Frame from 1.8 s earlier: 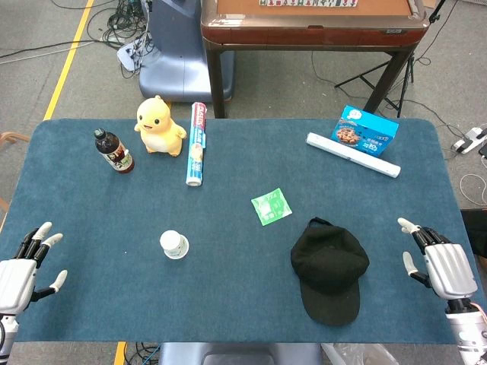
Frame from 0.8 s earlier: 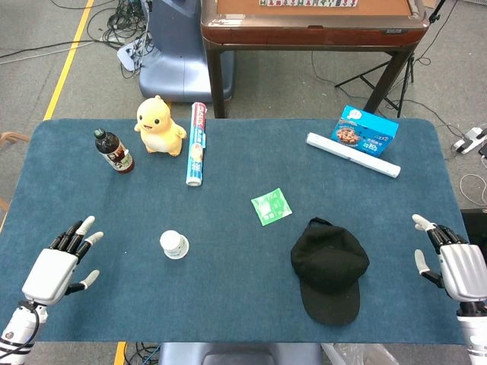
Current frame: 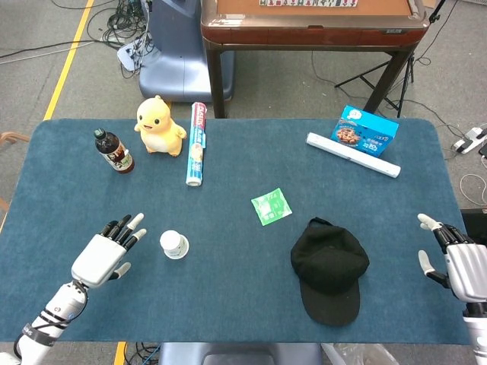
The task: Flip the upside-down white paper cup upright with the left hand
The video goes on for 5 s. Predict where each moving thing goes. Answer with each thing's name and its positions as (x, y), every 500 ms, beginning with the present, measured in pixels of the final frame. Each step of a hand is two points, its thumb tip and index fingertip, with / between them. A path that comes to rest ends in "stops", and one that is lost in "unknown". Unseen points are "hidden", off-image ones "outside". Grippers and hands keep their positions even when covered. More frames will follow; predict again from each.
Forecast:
white paper cup: (174, 245) (174, 245) (174, 245) (174, 245) (174, 245) (173, 245) (172, 246) (166, 243) (147, 236) (134, 235) (126, 236)
left robot hand: (129, 264)/(145, 230) (147, 261)/(166, 229) (157, 260)/(178, 230) (165, 260)/(186, 232) (165, 256)/(183, 232) (164, 253)/(181, 232) (162, 252)/(178, 232) (156, 251)/(166, 228) (142, 245)/(142, 221) (129, 246)/(124, 222) (120, 252)/(116, 220)
right robot hand: (421, 252)/(419, 215) (422, 253)/(420, 216) (442, 250)/(444, 213) (454, 250)/(457, 212) (453, 250)/(457, 212) (452, 249)/(455, 211) (450, 250)/(453, 212) (447, 251)/(450, 213) (444, 251)/(446, 214) (442, 252)/(444, 214) (441, 252)/(442, 214)

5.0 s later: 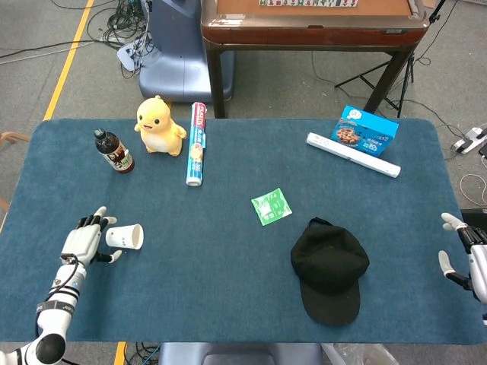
white paper cup: (126, 236) (126, 236) (126, 236) (126, 236) (126, 238) (127, 234) (118, 227) (115, 229) (112, 231) (111, 235) (110, 236)
left robot hand: (120, 252)/(116, 220) (125, 255)/(128, 218) (126, 253)/(135, 212) (129, 252)/(137, 218) (132, 250)/(136, 221) (131, 244)/(130, 217) (120, 236)/(115, 212) (117, 236)/(109, 216) (115, 240)/(104, 218) (112, 245)/(96, 213) (103, 257)/(88, 218)

